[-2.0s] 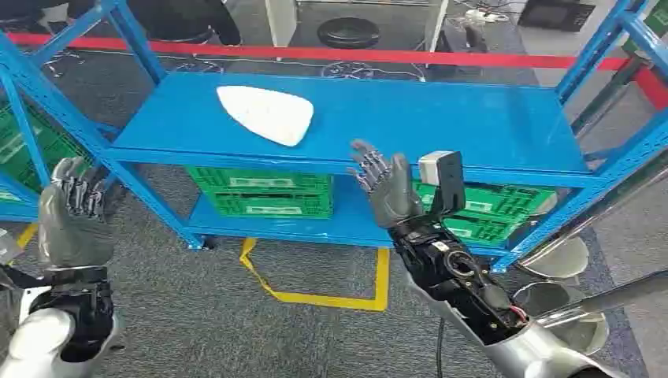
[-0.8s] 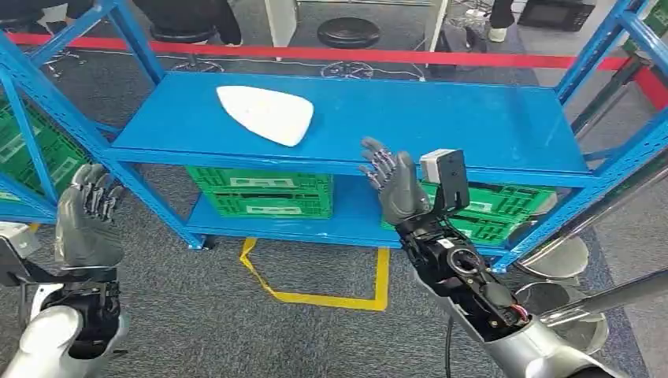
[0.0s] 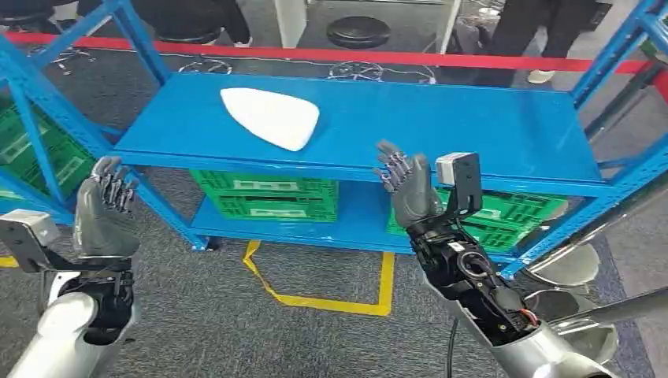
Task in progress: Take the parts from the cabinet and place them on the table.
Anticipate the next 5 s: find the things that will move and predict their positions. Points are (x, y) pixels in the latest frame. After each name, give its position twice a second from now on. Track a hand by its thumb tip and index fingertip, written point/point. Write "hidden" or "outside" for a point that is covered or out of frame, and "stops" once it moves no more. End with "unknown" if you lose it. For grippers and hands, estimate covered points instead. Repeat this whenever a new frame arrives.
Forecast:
white curved plastic cover: (272, 117) (240, 128) (262, 138) (246, 147) (273, 156) (266, 169) (266, 185) (269, 203) (300, 218) (271, 221) (274, 220)
left robot hand: (91, 181)/(118, 159) (78, 186)/(105, 164) (92, 184)/(118, 162) (86, 188)/(112, 167) (95, 185)/(120, 164) (82, 189)/(108, 167) (80, 190)/(107, 167) (81, 190)/(109, 167) (97, 183)/(123, 161) (83, 185)/(112, 163) (80, 186)/(109, 163)
right robot hand: (420, 156)/(380, 143) (406, 152)/(366, 140) (417, 153)/(377, 141) (411, 149)/(373, 136) (421, 147)/(397, 130) (382, 151)/(403, 118) (376, 155)/(409, 117) (378, 160)/(415, 119) (389, 163)/(422, 122) (381, 159)/(408, 126) (369, 168)/(388, 137)

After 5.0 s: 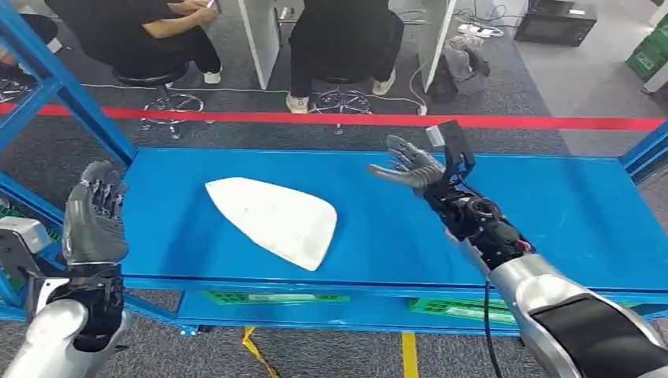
white curved plastic cover: (274, 220) (274, 220) (274, 220) (274, 220) (274, 220) (274, 220) (278, 224) (285, 229) stops
left robot hand: (80, 186)/(109, 163) (78, 184)/(106, 161) (77, 180)/(102, 157) (78, 176)/(103, 153) (79, 175)/(104, 152) (86, 174)/(113, 152) (90, 173)/(118, 151) (89, 173)/(117, 151) (89, 173)/(116, 151) (89, 176)/(116, 154) (89, 180)/(116, 158)
right robot hand: (369, 168)/(388, 137) (355, 180)/(368, 150) (328, 200)/(335, 176) (314, 214)/(313, 190) (310, 224)/(310, 197) (310, 232)/(312, 204) (313, 233)/(315, 208) (316, 229)/(318, 211) (319, 226)/(320, 213) (319, 222)/(321, 213) (318, 220)/(320, 210)

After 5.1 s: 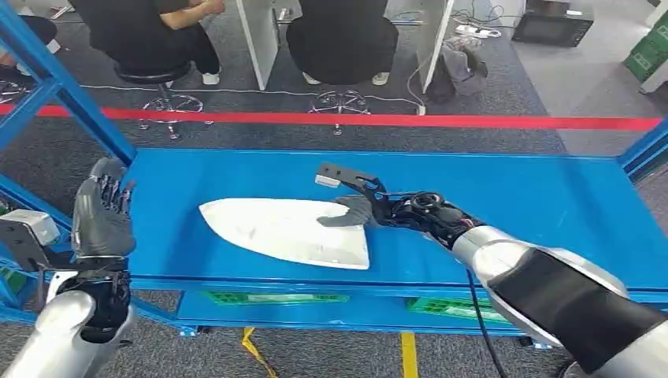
white curved plastic cover: (289, 231) (284, 215) (275, 179) (281, 152) (292, 137) (271, 133) (258, 138) (261, 136) (264, 134) (264, 137) (263, 141)
left robot hand: (89, 181)/(116, 159) (85, 184)/(112, 162) (82, 190)/(107, 166) (84, 191)/(109, 167) (86, 193)/(111, 167) (96, 196)/(109, 167) (126, 203)/(99, 168) (129, 203)/(94, 166) (132, 202)/(89, 164) stops
right robot hand: (317, 219)/(319, 210) (313, 208)/(317, 199) (304, 183)/(315, 173) (307, 165)/(323, 154) (320, 153)/(337, 141) stops

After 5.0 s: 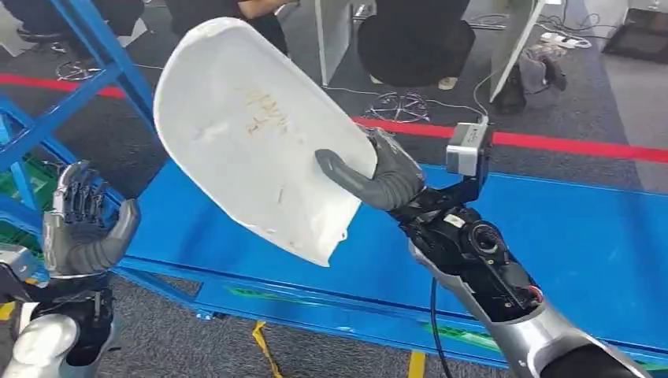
white curved plastic cover: (263, 141) (272, 145) (267, 148) (261, 150) (262, 152) (270, 157) (277, 156) (273, 159) (268, 158) (263, 154) (269, 151)
left robot hand: (130, 200)/(86, 162) (137, 196)/(95, 156) (138, 195)/(93, 156) (136, 194)/(89, 155) (137, 192)/(90, 153) (145, 189)/(100, 149) (148, 188)/(104, 148) (142, 187)/(98, 148) stops
right robot hand: (317, 154)/(337, 140) (324, 156)/(345, 142) (321, 158)/(342, 144) (316, 160)/(337, 145) (317, 162)/(338, 146) (324, 164)/(345, 149) (329, 165)/(350, 150) (325, 167)/(345, 151) (318, 166)/(338, 151) (313, 163)/(333, 148) (318, 160)/(337, 146)

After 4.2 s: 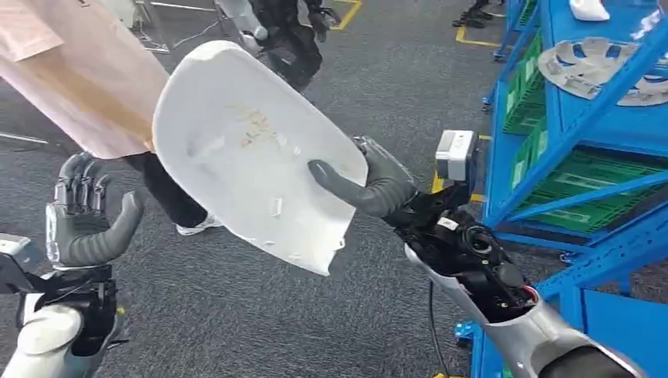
white curved plastic cover: (259, 156) (265, 153) (272, 150) (276, 148) (275, 147) (273, 146) (272, 145) (273, 144) (275, 143) (277, 145) (283, 148)
left robot hand: (134, 192)/(87, 154) (136, 189)/(90, 150) (139, 186)/(94, 147) (140, 184)/(96, 144) (136, 183)/(92, 145) (132, 182)/(89, 146) (129, 182)/(86, 147) (130, 181)/(86, 146) (131, 181)/(87, 145) (132, 179)/(88, 145) (137, 177)/(92, 143)
right robot hand: (310, 164)/(330, 149) (315, 162)/(334, 147) (320, 159)/(339, 145) (323, 158)/(342, 143) (320, 158)/(339, 143) (317, 158)/(335, 144) (315, 157)/(333, 144) (316, 157)/(335, 143) (318, 156)/(337, 142) (319, 157)/(338, 143) (324, 160)/(343, 146)

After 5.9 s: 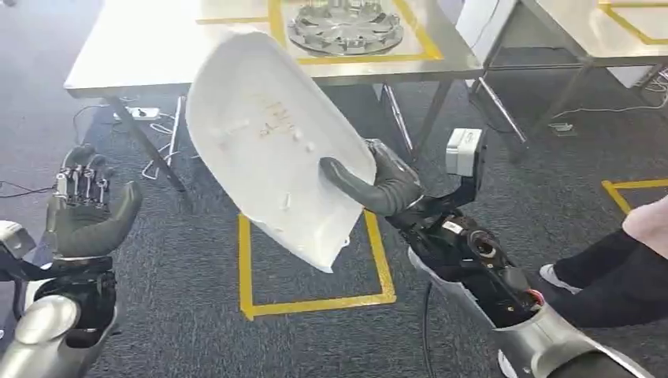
left robot hand: (134, 183)/(90, 148) (139, 188)/(98, 153) (145, 182)/(105, 146) (153, 182)/(113, 144) (150, 184)/(110, 146) (146, 187)/(105, 149) (150, 185)/(111, 146) (154, 185)/(116, 146) (156, 187)/(118, 147) stops

